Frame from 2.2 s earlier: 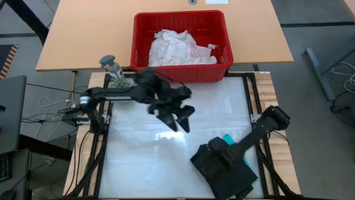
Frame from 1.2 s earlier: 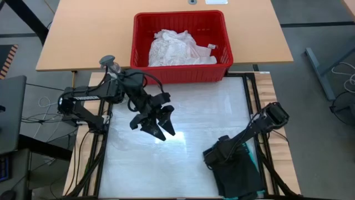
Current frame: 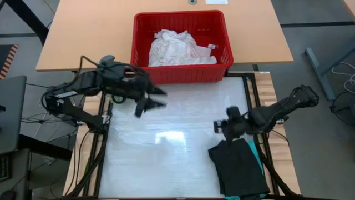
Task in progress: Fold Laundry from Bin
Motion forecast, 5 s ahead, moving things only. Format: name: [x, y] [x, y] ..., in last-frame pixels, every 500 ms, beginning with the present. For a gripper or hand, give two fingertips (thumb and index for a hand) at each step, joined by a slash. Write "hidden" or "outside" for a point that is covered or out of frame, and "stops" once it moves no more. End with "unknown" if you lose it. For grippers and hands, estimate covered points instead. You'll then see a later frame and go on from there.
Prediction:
white lace garment: [173, 50] [173, 50] [173, 50] [173, 50] [173, 50] [174, 50] [177, 49] [185, 31] [189, 64] [192, 111] [193, 148]
hand on the right: outside outside [195, 176]/[207, 167] [190, 174]/[203, 165] [182, 171]/[196, 162] [188, 170]/[196, 163] [196, 165]/[201, 161] [214, 189]/[220, 183] outside outside outside
robot's left gripper: [167, 95]/[167, 104] [157, 48]/[162, 53] [159, 40]/[163, 42] [163, 43]/[166, 45] [163, 44]/[167, 46] [163, 45]/[167, 46] [162, 44]/[166, 45] [163, 43]/[167, 45] [162, 44]/[162, 45] [142, 43]/[142, 48] [132, 78]/[135, 85]
robot's right gripper: [219, 125]/[221, 125] [209, 61]/[211, 60] [197, 27]/[200, 26] [180, 33]/[188, 29] [172, 54]/[179, 49] [174, 60]/[180, 54] [182, 54]/[182, 53] [188, 11]/[188, 10] [184, 63]/[184, 62] [184, 118]/[183, 118] [179, 123]/[176, 119]

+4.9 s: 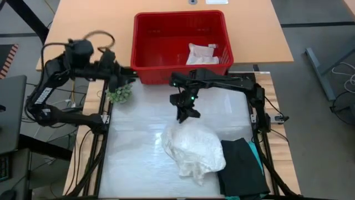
white lace garment: [194, 148] [192, 149] [192, 149] [192, 149] [192, 149] [189, 144] [190, 123] [183, 118] [181, 118] stops
robot's left gripper: [133, 72]/[135, 79] [151, 103]/[151, 112] [162, 123]/[160, 131] [162, 122]/[161, 130] [162, 122]/[161, 130] [163, 122]/[161, 130] [175, 109]/[173, 120] [173, 92]/[173, 105] [174, 84]/[176, 97] [175, 79]/[178, 91] [177, 87]/[177, 88]
robot's right gripper: [180, 124]/[178, 121] [210, 134]/[208, 128] [218, 154]/[218, 144] [210, 173]/[208, 163] [208, 158]/[208, 158] [198, 127]/[198, 127] [194, 80]/[194, 80] [186, 75]/[186, 75] [173, 82]/[173, 82] [169, 91]/[169, 91] [168, 96]/[168, 94]

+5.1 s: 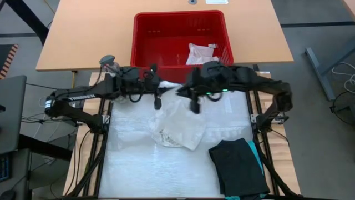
white lace garment: [178, 117] [154, 106] [145, 100] [137, 96] [137, 94] [138, 93] [144, 92] [168, 96] [191, 99] [194, 109] [192, 120]
robot's left gripper: [176, 85]/[176, 85] [159, 74]/[159, 74] [146, 70]/[146, 70] [130, 61]/[130, 61] [126, 60]/[126, 60] [126, 61]/[126, 61] [126, 56]/[126, 56] [142, 55]/[142, 56] [139, 85]/[138, 92] [167, 105]/[166, 112] [170, 108]/[170, 116]
robot's right gripper: [176, 94]/[176, 91] [207, 95]/[209, 87] [185, 105]/[185, 97] [174, 103]/[174, 94] [163, 97]/[164, 87] [159, 93]/[159, 92] [188, 59]/[188, 58] [213, 36]/[213, 35] [214, 59]/[215, 59] [216, 59]/[216, 59] [209, 96]/[209, 96]

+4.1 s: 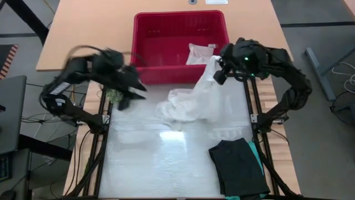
white lace garment: [195, 100] [193, 111] [192, 123] [190, 134] [181, 122] [181, 122] [181, 122] [176, 119] [172, 115] stops
robot's left gripper: [147, 91]/[146, 98] [169, 106]/[168, 113] [166, 110]/[165, 118] [150, 103]/[150, 111] [146, 107]/[148, 113] [165, 110]/[166, 117] [167, 112]/[169, 117] [166, 117]/[166, 117] [143, 93]/[143, 93] [142, 102]/[143, 104] [160, 103]/[161, 107]
robot's right gripper: [213, 59]/[213, 59] [220, 61]/[220, 61] [209, 113]/[209, 113] [174, 97]/[174, 96] [186, 89]/[186, 89] [186, 89]/[186, 88] [186, 89]/[186, 89] [188, 90]/[188, 90] [190, 86]/[190, 86] stops

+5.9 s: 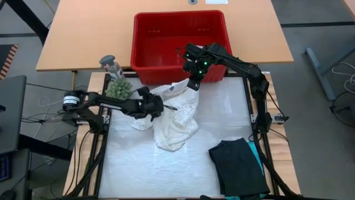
white lace garment: [170, 114] [170, 113] [169, 111] [169, 106] [169, 102] [181, 117] [196, 138] [211, 158] [204, 150] [196, 142] [191, 128]
robot's left gripper: [155, 94]/[156, 98] [155, 94]/[155, 94] [144, 81]/[144, 81] [131, 63]/[131, 63] [138, 57]/[138, 57] [134, 103]/[134, 103] [71, 158]/[71, 158] [110, 85]/[110, 85] [121, 105]/[122, 109] [154, 103]/[154, 110] [170, 100]/[169, 107]
robot's right gripper: [190, 85]/[191, 85] [191, 86]/[191, 85] [193, 86]/[193, 85] [197, 79]/[197, 79] [197, 87]/[197, 86] [213, 134]/[212, 133] [240, 173]/[239, 171] [188, 95]/[188, 94] [165, 102]/[165, 100] [177, 76]/[178, 71] [196, 79]/[197, 72]

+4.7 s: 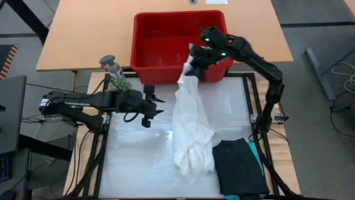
white lace garment: [192, 129] [190, 127] [190, 127] [190, 127] [190, 127] [190, 127] [190, 127] [187, 119] [178, 114] stops
robot's left gripper: [165, 103]/[164, 110] [172, 101]/[171, 108] [190, 106]/[187, 113] [200, 103]/[195, 107] [201, 104]/[197, 108] [198, 106]/[194, 110] [196, 102]/[196, 102] [171, 69]/[171, 69] [153, 52]/[153, 52] stops
robot's right gripper: [184, 74]/[185, 69] [202, 85]/[202, 78] [212, 80]/[213, 73] [227, 83]/[229, 76] [230, 92]/[230, 84] [225, 99]/[225, 92] [226, 106]/[226, 98] [226, 93]/[229, 87] [189, 121]/[193, 115] [168, 138]/[171, 132] [162, 135]/[168, 129]

